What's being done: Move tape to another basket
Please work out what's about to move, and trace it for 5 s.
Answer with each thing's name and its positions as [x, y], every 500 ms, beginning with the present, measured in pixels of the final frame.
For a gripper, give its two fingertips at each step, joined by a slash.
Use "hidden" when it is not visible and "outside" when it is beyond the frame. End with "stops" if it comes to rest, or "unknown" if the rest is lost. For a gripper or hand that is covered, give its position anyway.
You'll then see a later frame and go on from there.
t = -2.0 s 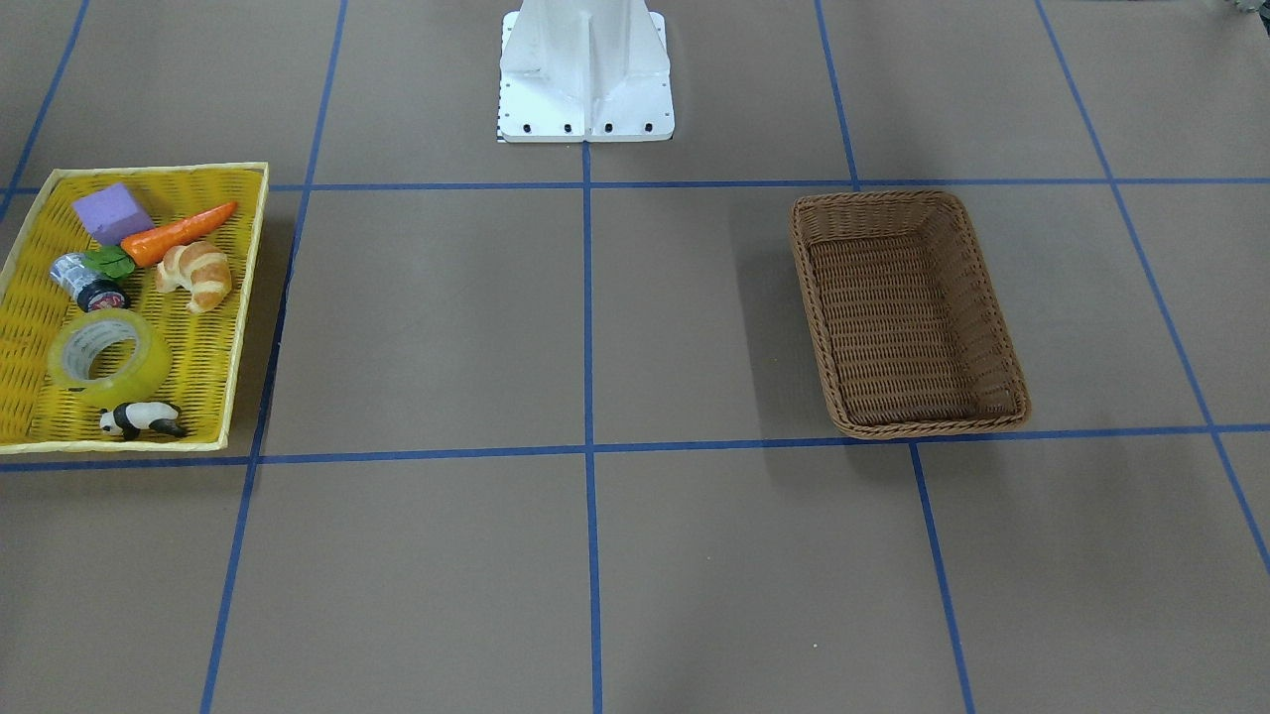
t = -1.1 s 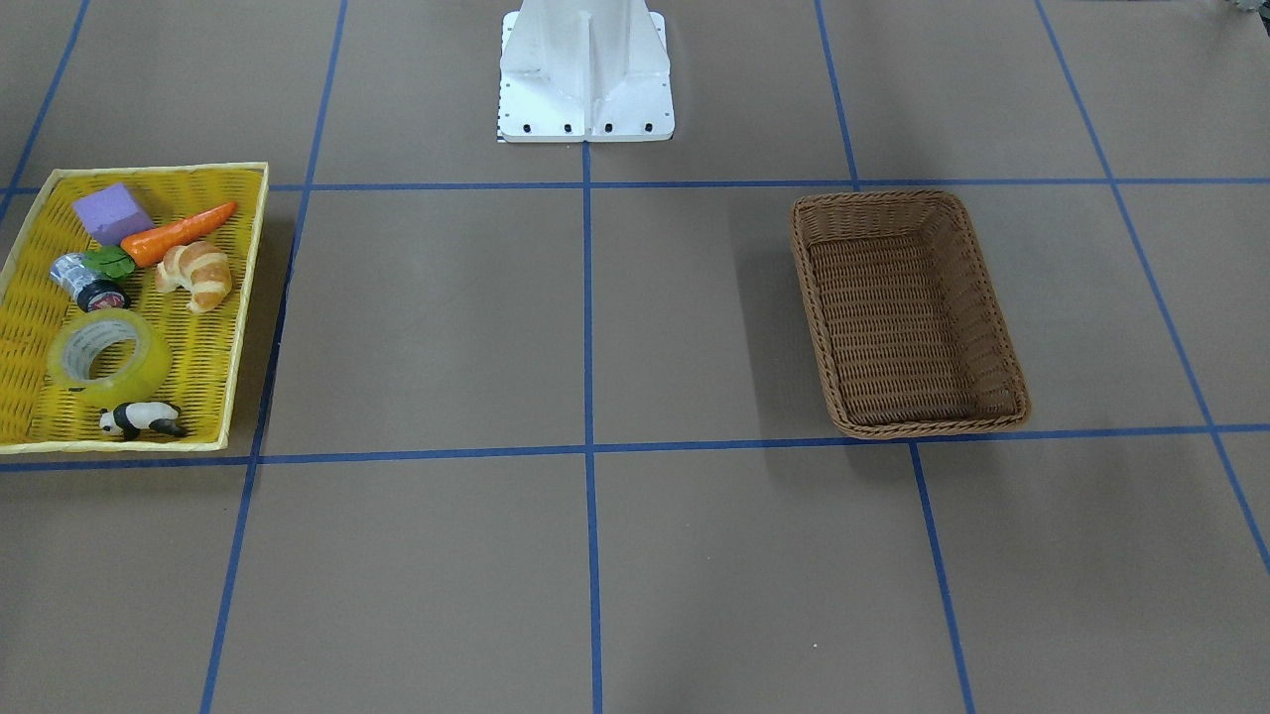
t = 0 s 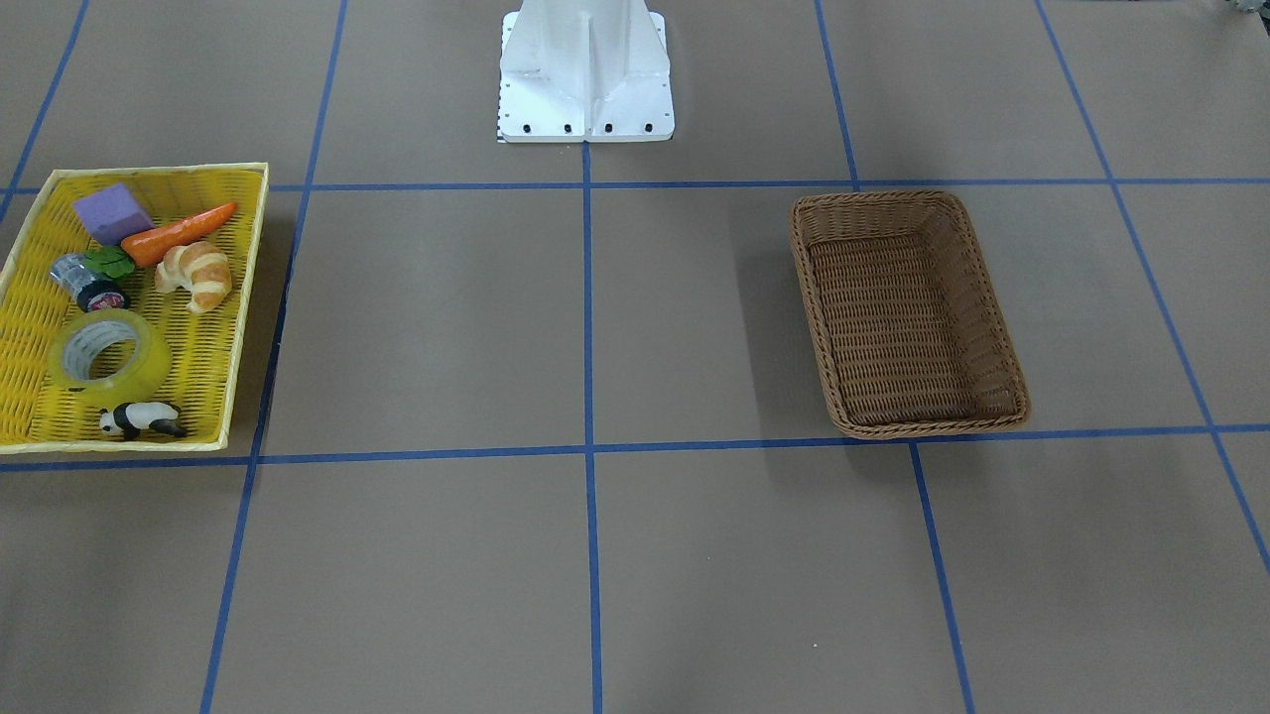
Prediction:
yellow tape roll: [109, 357] [109, 357] [109, 357] [109, 359] [107, 367] [105, 375] [211, 360] [321, 344] [431, 319] [540, 247] [611, 186]
robot's left gripper: outside outside outside outside outside outside outside outside outside outside/[1240, 280] [1239, 287]/[1193, 242]
robot's right gripper: outside [46, 351]/outside [80, 353]/[7, 397] [104, 355]/[39, 396] [90, 376]/[71, 389] [67, 388]/[49, 398] [89, 392]/[69, 402] [257, 377]/[238, 385] [390, 331]/[374, 341] [516, 267]/[503, 278] [589, 203]/[579, 216]

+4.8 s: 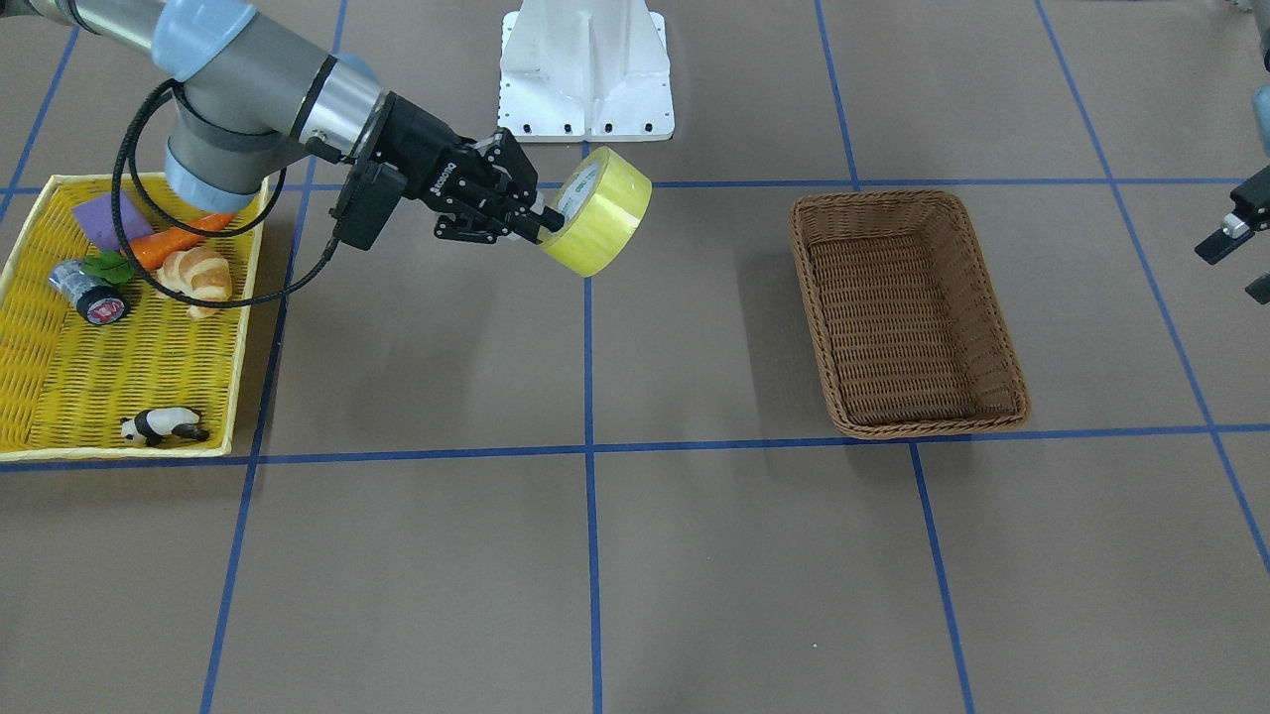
yellow tape roll: [595, 210] [627, 161] [651, 113] [658, 77] [662, 67] stops
robot's left gripper: [1254, 298]/[1206, 261] [1218, 271]/[1182, 218] [1119, 233]/[1114, 175] [1015, 180]/[1036, 110] [848, 137]/[875, 57] [729, 98]/[750, 27] [688, 77]/[705, 8] [673, 64]/[682, 16] [663, 58]/[671, 12] stops
robot's right gripper: [562, 230]/[551, 242] [609, 181]/[601, 194] [629, 133]/[622, 148] [636, 105]/[631, 121] [641, 97]/[636, 114] stops

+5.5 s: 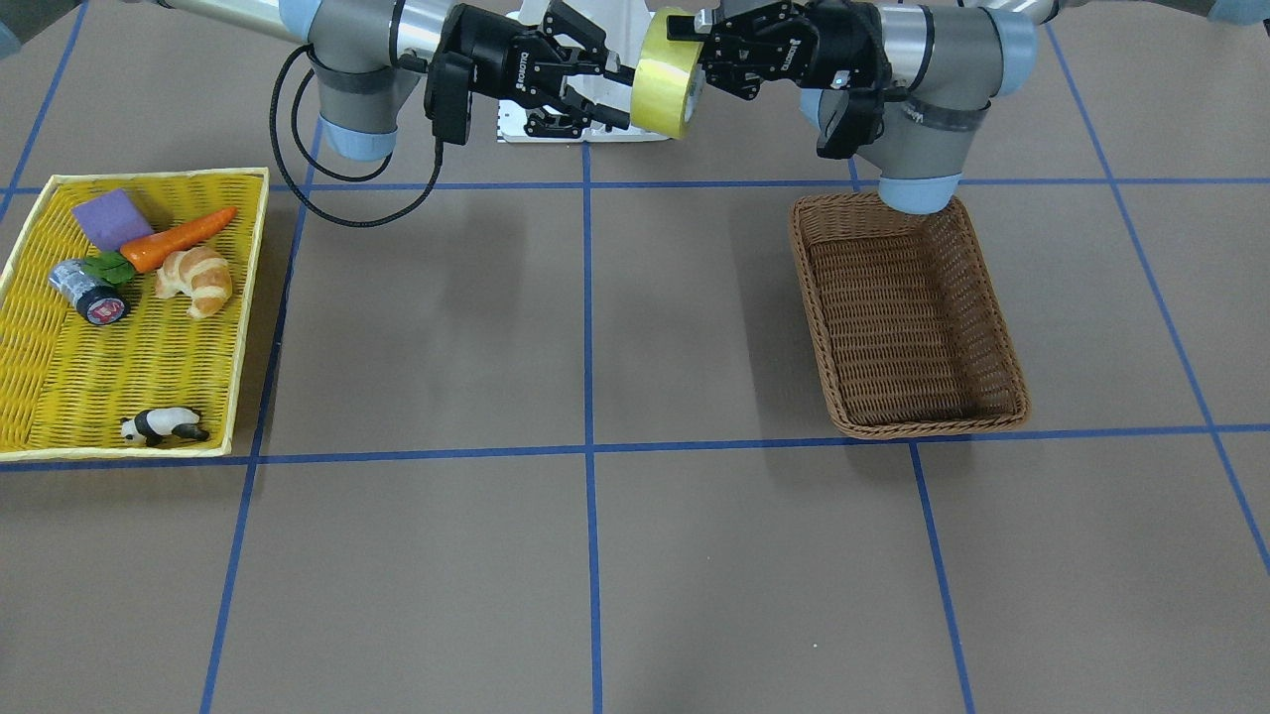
yellow tape roll: [667, 73] [669, 72] [699, 116] [751, 175] [871, 266] [910, 291] [929, 299] [937, 305] [918, 305] [898, 305] [883, 305]
robot's left gripper: [665, 57]/[670, 25] [667, 52]/[670, 36] [683, 69]/[685, 53] [732, 164]/[730, 150] [847, 262]/[839, 252] [951, 320]/[938, 312] [951, 331]/[936, 326] [901, 285]/[885, 282] [883, 274]/[865, 273] [889, 293]/[871, 292] [921, 301]/[863, 298]
robot's right gripper: [645, 83]/[634, 120] [639, 74]/[623, 130] [565, 121]/[544, 191] [459, 264]/[417, 325] [289, 420]/[203, 464] [105, 472]/outside outside outside outside outside outside

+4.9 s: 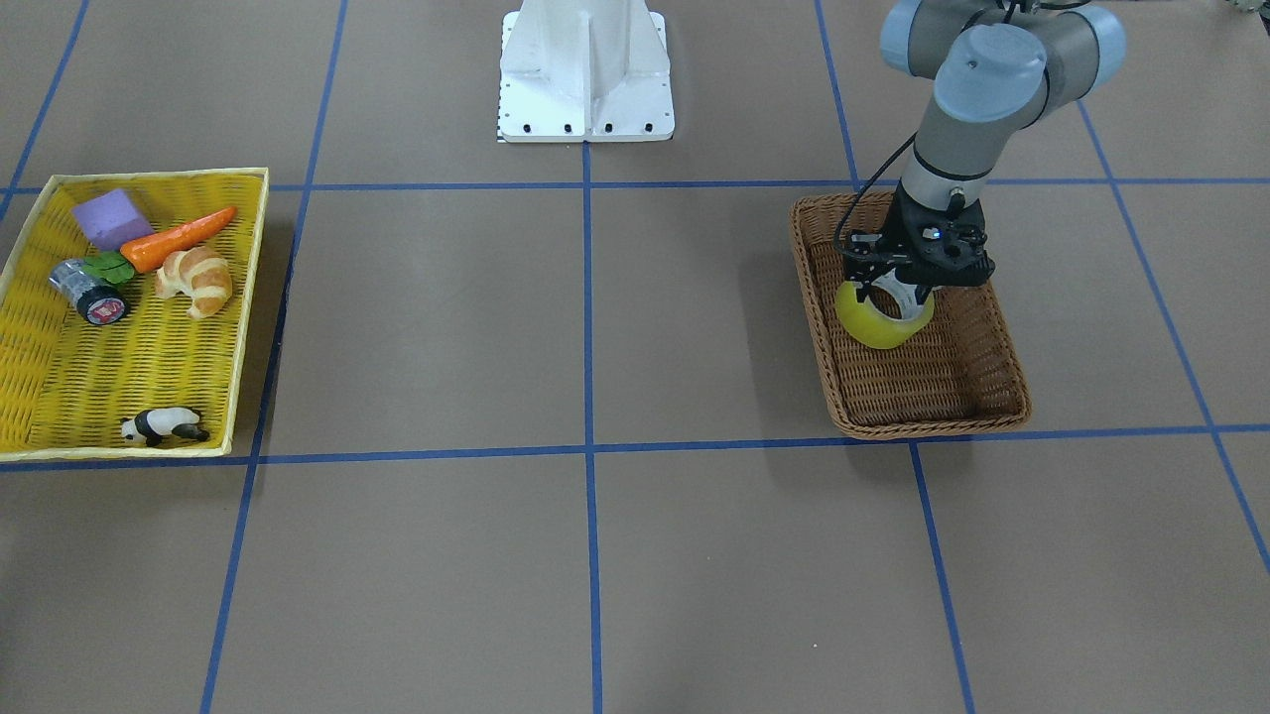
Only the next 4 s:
robot's left gripper: [915, 301]/[864, 299] [960, 302]/[886, 298] [1161, 320]/[1077, 311] outside outside outside outside stops

